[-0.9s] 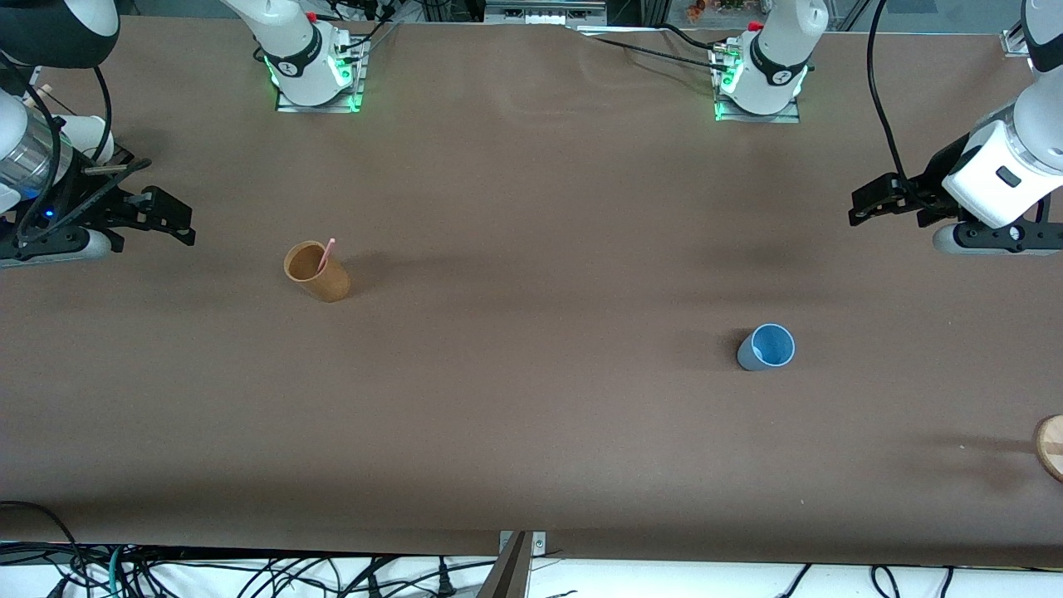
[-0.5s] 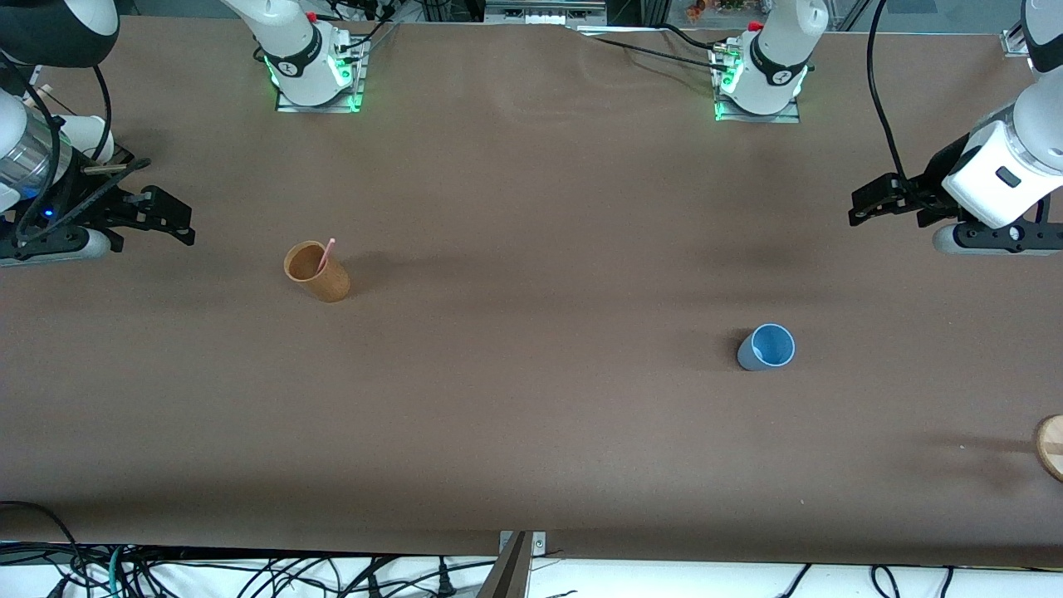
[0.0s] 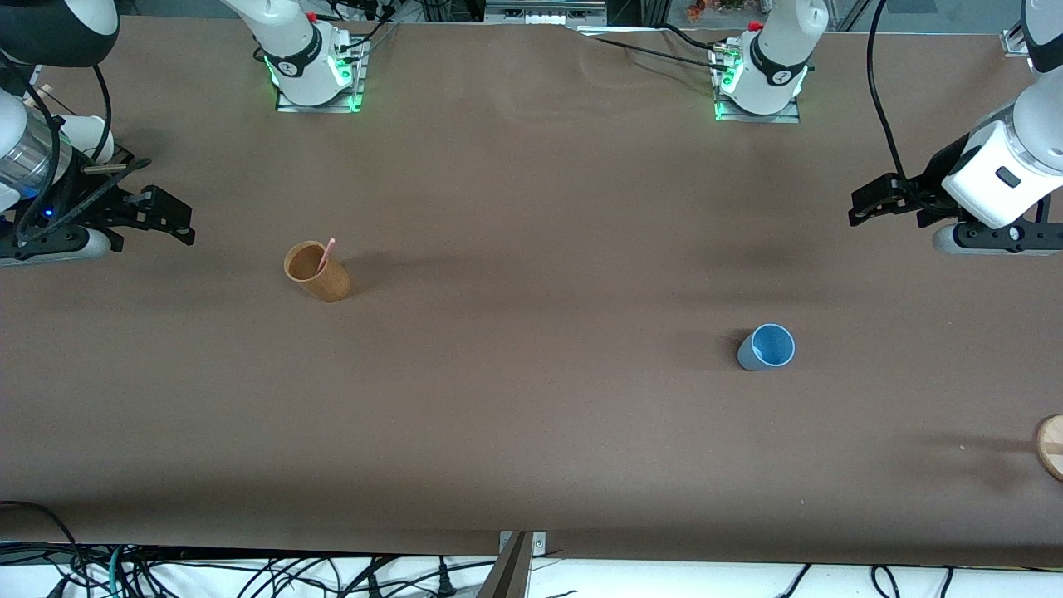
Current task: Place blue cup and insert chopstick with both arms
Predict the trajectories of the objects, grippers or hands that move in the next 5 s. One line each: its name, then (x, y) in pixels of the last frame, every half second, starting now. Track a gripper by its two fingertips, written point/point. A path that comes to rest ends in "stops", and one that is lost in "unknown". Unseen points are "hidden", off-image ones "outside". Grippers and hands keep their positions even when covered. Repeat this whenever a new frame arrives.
blue cup: (766, 347) (766, 347) (766, 347) (766, 347) (766, 347) (766, 347) (766, 347) (766, 347) (766, 347) (764, 344) (732, 333)
robot's left gripper: (853, 219)/(915, 220) (852, 219)/(914, 221) (852, 219)/(914, 221) (856, 227)/(918, 227) (848, 258)/(908, 257) (798, 320)/(851, 320) (772, 338)/(821, 340) (774, 344)/(822, 345) (768, 342)/(807, 342) (781, 337)/(787, 336) (756, 335)/(759, 335)
robot's right gripper: (125, 246)/(190, 239) (127, 243)/(191, 237) (129, 244)/(194, 237) (134, 243)/(199, 235) (154, 240)/(218, 230) (184, 239)/(245, 226) (239, 231)/(294, 213) (264, 248)/(305, 214) (287, 271)/(318, 233) (319, 273)/(346, 235) (324, 272)/(344, 241)

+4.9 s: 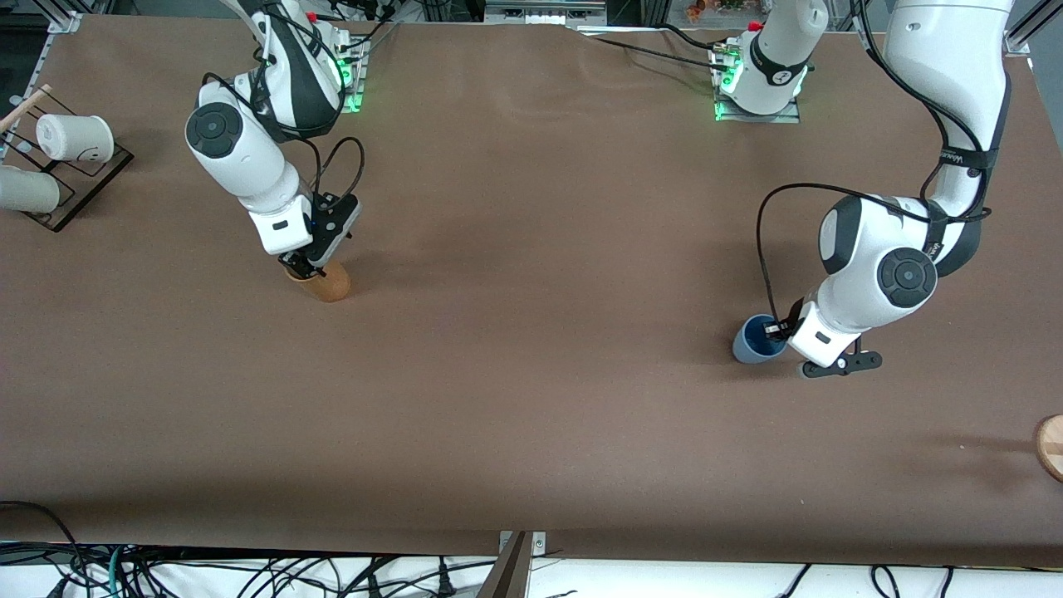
blue cup: (759, 339) (651, 315) (552, 284) (538, 287) stops
pink chopstick: hidden (324, 259) (324, 259) (316, 259) (323, 255) (342, 249) (388, 247) (477, 253) (517, 264) (532, 288) (535, 302)
robot's left gripper: (772, 336)/(775, 335) (665, 313)/(668, 313) (562, 280)/(564, 280) (555, 282)/(558, 282) (547, 288)/(555, 287) (537, 286)/(579, 281) (653, 309)/(711, 309) (825, 266)/(890, 270) (902, 245)/(960, 236) (899, 233)/(963, 237) (867, 216)/(931, 222)
robot's right gripper: (321, 273)/(345, 238) (325, 270)/(337, 250) (322, 266)/(326, 260) (321, 265)/(323, 261) (299, 261)/(302, 257) (299, 249)/(302, 245) (393, 255)/(396, 251) (488, 261)/(492, 258) (529, 270)/(533, 267) (527, 283)/(537, 275) (466, 292)/(513, 266)

